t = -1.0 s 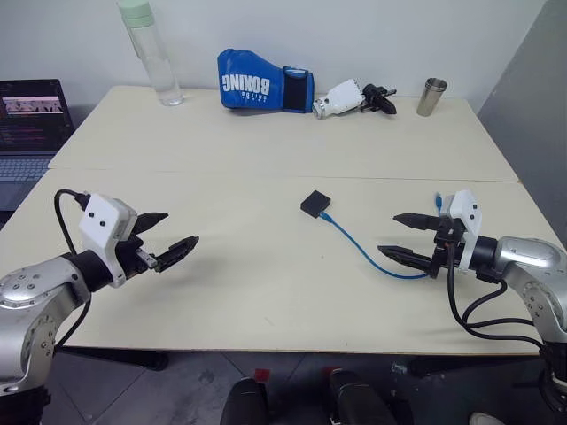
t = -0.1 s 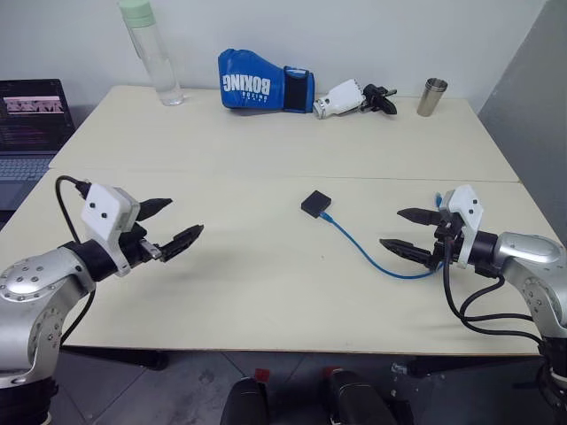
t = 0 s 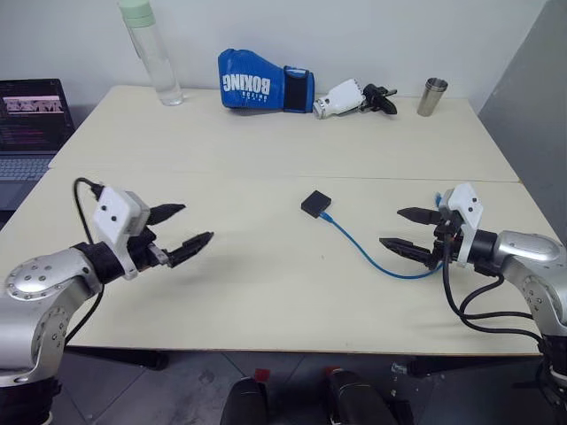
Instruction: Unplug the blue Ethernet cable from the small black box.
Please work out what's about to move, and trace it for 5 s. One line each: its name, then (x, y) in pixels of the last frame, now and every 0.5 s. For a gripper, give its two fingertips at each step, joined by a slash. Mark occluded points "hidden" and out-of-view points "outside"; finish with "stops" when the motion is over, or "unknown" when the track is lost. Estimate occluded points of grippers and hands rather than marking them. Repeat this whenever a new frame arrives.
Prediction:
small black box: (315, 204) (315, 204) (315, 204) (315, 204) (303, 213) (275, 201) (265, 201) (262, 201) (263, 207) (271, 209) (275, 214)
blue Ethernet cable: (395, 245) (395, 245) (395, 245) (395, 245) (392, 245) (381, 230) (376, 226) (375, 226) (374, 230) (377, 234) (379, 236)
left gripper: (186, 206)/(214, 233) (234, 205)/(252, 238) (239, 207)/(257, 240) (243, 204)/(260, 236) (240, 205)/(258, 235) (248, 201)/(263, 220) (260, 198)/(272, 211) (265, 204)/(270, 210) (268, 209)/(271, 215) (276, 212)/(276, 220) (278, 217)/(279, 227)
right gripper: (397, 212)/(379, 239) (361, 213)/(344, 239) (332, 213)/(315, 234) (325, 214)/(320, 220) (321, 221)/(317, 226) (297, 203)/(296, 208) (288, 202)/(288, 209) (286, 201)/(286, 210) (293, 204)/(294, 222) (294, 214)/(291, 235) (290, 216)/(288, 234)

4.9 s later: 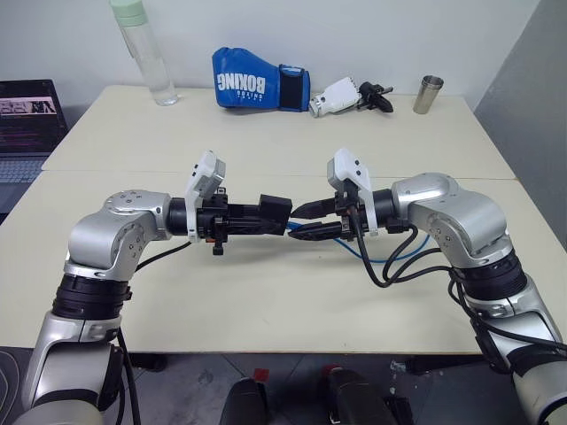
small black box: (275, 214) (275, 214) (274, 215) (271, 217) (260, 214) (250, 216) (222, 193) (202, 185) (199, 201) (199, 206) (199, 206)
blue Ethernet cable: (379, 236) (378, 236) (378, 236) (381, 242) (397, 245) (410, 240) (416, 240) stops
left gripper: (278, 217)/(279, 227) (278, 216)/(279, 227) (278, 217)/(278, 228) (275, 219)/(275, 230) (263, 217)/(264, 227) (255, 218)/(257, 226) (223, 193)/(231, 200) (199, 184)/(212, 190) (193, 200)/(211, 206) (180, 208)/(215, 216) (160, 223)/(194, 238)
right gripper: (290, 215)/(288, 234) (289, 218)/(286, 234) (288, 222)/(286, 232) (299, 228)/(297, 234) (327, 237)/(324, 244) (343, 224)/(338, 232) (323, 202)/(313, 225) (297, 189)/(283, 223) (291, 189)/(276, 224) (295, 190)/(280, 225) (315, 194)/(300, 228)

